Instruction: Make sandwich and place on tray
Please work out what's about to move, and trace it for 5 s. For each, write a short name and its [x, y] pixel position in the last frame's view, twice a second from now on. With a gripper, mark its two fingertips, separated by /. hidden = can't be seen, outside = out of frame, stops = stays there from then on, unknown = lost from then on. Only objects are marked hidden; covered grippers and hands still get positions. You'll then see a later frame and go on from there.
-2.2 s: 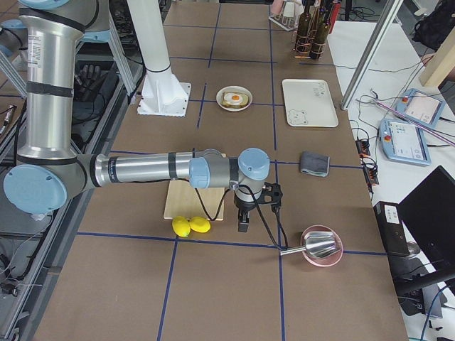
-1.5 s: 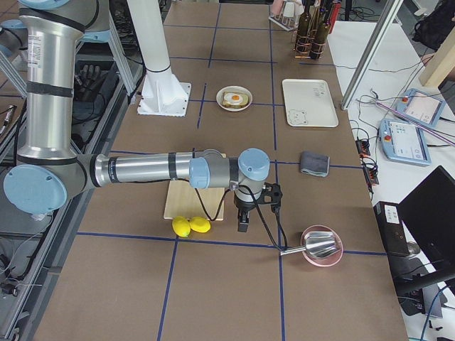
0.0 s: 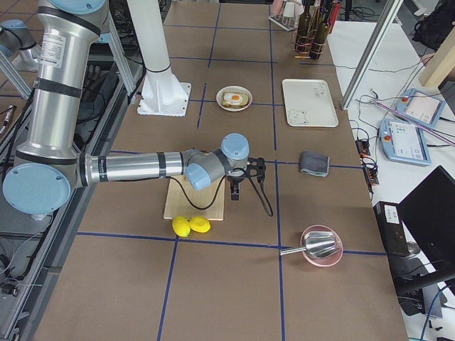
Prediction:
plain bread slice: hidden hidden [205, 174] [205, 174] [205, 174] [205, 173] [205, 166] [221, 133] [235, 103] [236, 99] [236, 95]
robot's right gripper: [232, 171]/[231, 191] [219, 165]/[216, 184] [209, 164]/[206, 182] [203, 167]/[202, 181] [201, 173]/[200, 180] [200, 175]/[200, 176] [201, 165]/[201, 166] [213, 140]/[213, 140] [236, 104]/[236, 104] [237, 95]/[237, 96] [235, 97]/[235, 98]

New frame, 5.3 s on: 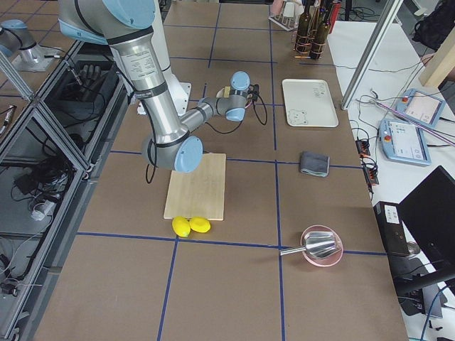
plain bread slice: [237, 92] [237, 93] [236, 93] [236, 93] [236, 93] [236, 93] [236, 93] [236, 93] [237, 94] [238, 94] [249, 87]
round white plate: [234, 99] [234, 99] [234, 99] [234, 99] [234, 99] [234, 99] [234, 99] [234, 99] [235, 99] [236, 99] [247, 93]
bread slice with fried egg: [235, 99] [235, 99] [235, 99] [235, 99] [235, 99] [235, 99] [235, 99] [235, 99] [236, 100] [236, 100] [247, 94]
robot's left gripper: outside outside [260, 8]/[258, 11] [251, 36]/[251, 39] [243, 61]/[243, 65] [238, 76]/[238, 80] [236, 81]/[235, 85] [236, 85]/[236, 88] [236, 87]/[236, 88] [236, 86]/[236, 87] [243, 82]/[243, 82]
robot's right gripper: [235, 99]/[235, 99] [236, 94]/[234, 103] [238, 95]/[234, 112] [245, 124]/[238, 142] [241, 153]/[237, 173] [240, 167]/[237, 188] stops

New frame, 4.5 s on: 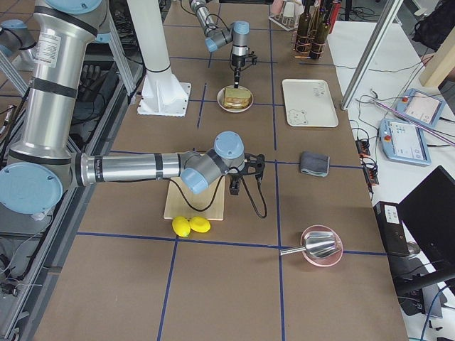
plain bread slice: [237, 94] [249, 87] [272, 90] [291, 94] [298, 95] [304, 97] stops
round white plate: [235, 99] [246, 94] [270, 97] [290, 100] [297, 102] [304, 103] stops
bread slice with fried egg: [236, 100] [247, 94] [271, 96] [291, 99] [297, 101] [304, 102] stops
robot's left gripper: [236, 87]/[236, 87] [243, 82]/[243, 82] [264, 82]/[264, 82] [280, 89]/[281, 89] [289, 93]/[289, 93] [290, 93]/[291, 93] [290, 92]/[293, 93] [286, 82]/[293, 84] [274, 58]/[277, 63] [268, 25]/[265, 31] [260, 0]/[255, 6]
robot's right gripper: [239, 168]/[237, 189] [239, 167]/[237, 188] [239, 166]/[237, 188] [239, 166]/[237, 187] [240, 166]/[237, 187] [240, 166]/[237, 187] [241, 166]/[238, 187] [241, 166]/[238, 187] [238, 173]/[235, 195] [235, 192]/[236, 215] [227, 208]/[231, 232]

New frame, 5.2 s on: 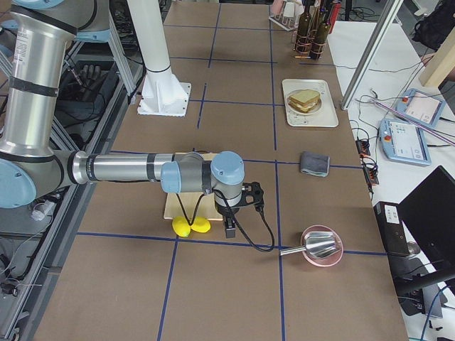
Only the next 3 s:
robot's left gripper: outside/[254, 1] outside outside outside outside outside outside
robot's right gripper: [226, 209]/[229, 233] [229, 205]/[232, 229] [233, 202]/[237, 226] [236, 200]/[239, 224] [237, 199]/[241, 223] [237, 198]/[241, 222] [239, 196]/[242, 219]

